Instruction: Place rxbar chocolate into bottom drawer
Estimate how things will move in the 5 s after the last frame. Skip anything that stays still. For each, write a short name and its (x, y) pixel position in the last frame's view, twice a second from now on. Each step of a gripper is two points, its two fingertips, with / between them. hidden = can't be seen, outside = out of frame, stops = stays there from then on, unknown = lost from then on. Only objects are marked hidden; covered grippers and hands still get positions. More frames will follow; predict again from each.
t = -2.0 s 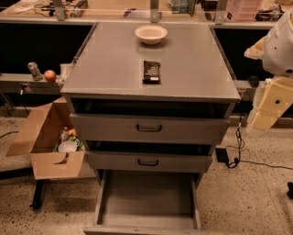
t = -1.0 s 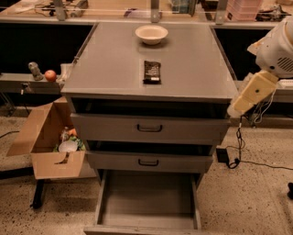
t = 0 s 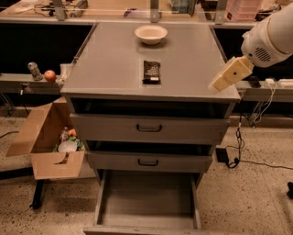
robot gripper with yellow fingers: (211, 88)/(243, 36) (198, 78)/(234, 34) (174, 61)/(213, 28) (168, 60)/(208, 29) (153, 56)/(195, 31) (137, 58)/(183, 42) (127, 64)/(178, 56) (122, 73)/(173, 70) (127, 76)/(172, 73) (133, 77)/(171, 73) (141, 73)/(167, 70)

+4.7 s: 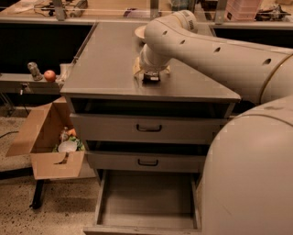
dark chocolate rxbar: (152, 72) (155, 68) (156, 61) (156, 54) (155, 56) (154, 64) (153, 71) (152, 77) (148, 88) (144, 107) (141, 134)
robot gripper with yellow fingers: (135, 76)/(169, 73) (144, 71)/(165, 69) (148, 64)/(164, 61) (148, 56)/(163, 53) (148, 57)/(160, 54) (147, 64)/(158, 59) (146, 71)/(155, 65) (145, 77)/(153, 71) (141, 89)/(149, 82) (137, 109)/(145, 101) (135, 137)/(141, 128)

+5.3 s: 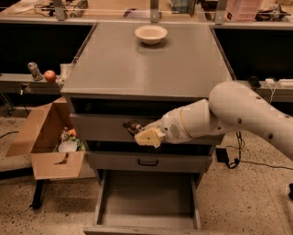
dark chocolate rxbar: (142, 136) (148, 154) (154, 169) (153, 186) (154, 196) (151, 200) (144, 205) (132, 209) (127, 207) (121, 206) (118, 205)
robot gripper with yellow fingers: (136, 140)/(143, 130) (142, 160)/(147, 149) (150, 174)/(154, 163) (149, 191)/(153, 180) (150, 201)/(154, 189) (147, 205)/(151, 193) (141, 211)/(144, 199) (129, 216)/(132, 203) (124, 213)/(126, 201) (118, 212)/(121, 199) (115, 211)/(117, 198)

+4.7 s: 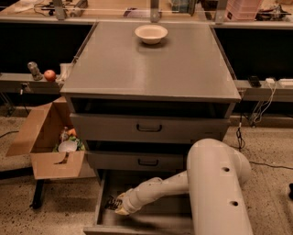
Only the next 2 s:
dark chocolate rxbar: (119, 206) (117, 204) (117, 211) (118, 218) (118, 218)
robot gripper with yellow fingers: (116, 212)/(119, 199) (114, 210)/(117, 198) (113, 215)/(116, 196) (113, 222)/(117, 193) (114, 225)/(120, 188)

